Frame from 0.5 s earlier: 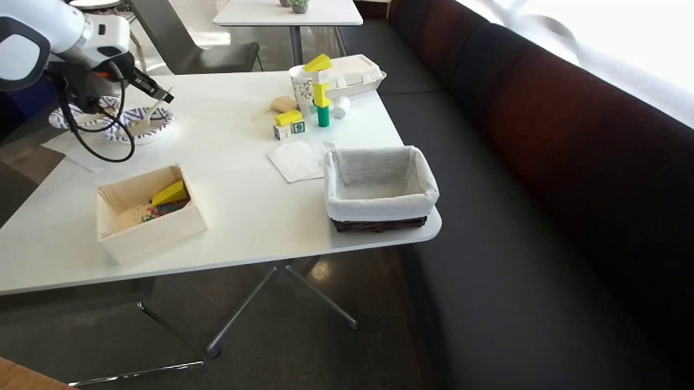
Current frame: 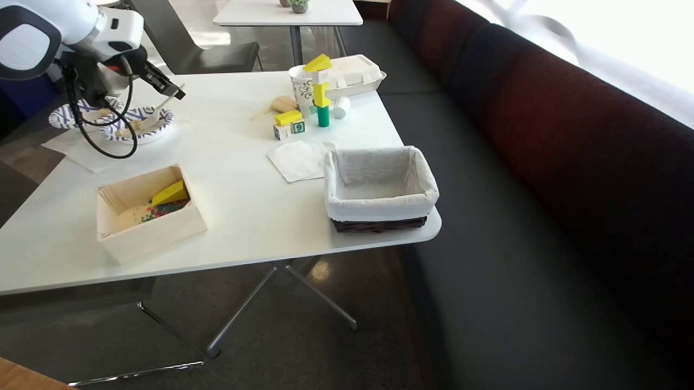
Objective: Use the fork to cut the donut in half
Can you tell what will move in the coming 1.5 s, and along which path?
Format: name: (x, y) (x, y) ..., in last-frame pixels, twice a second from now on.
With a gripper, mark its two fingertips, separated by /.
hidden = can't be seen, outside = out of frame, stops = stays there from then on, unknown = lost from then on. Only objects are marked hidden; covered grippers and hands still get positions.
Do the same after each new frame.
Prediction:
white plastic fork: (163, 105) (162, 109) (159, 118) (161, 119)
gripper: (181, 96)/(179, 94) (181, 98)/(179, 95) (177, 103)/(171, 92) (155, 68)/(137, 44)

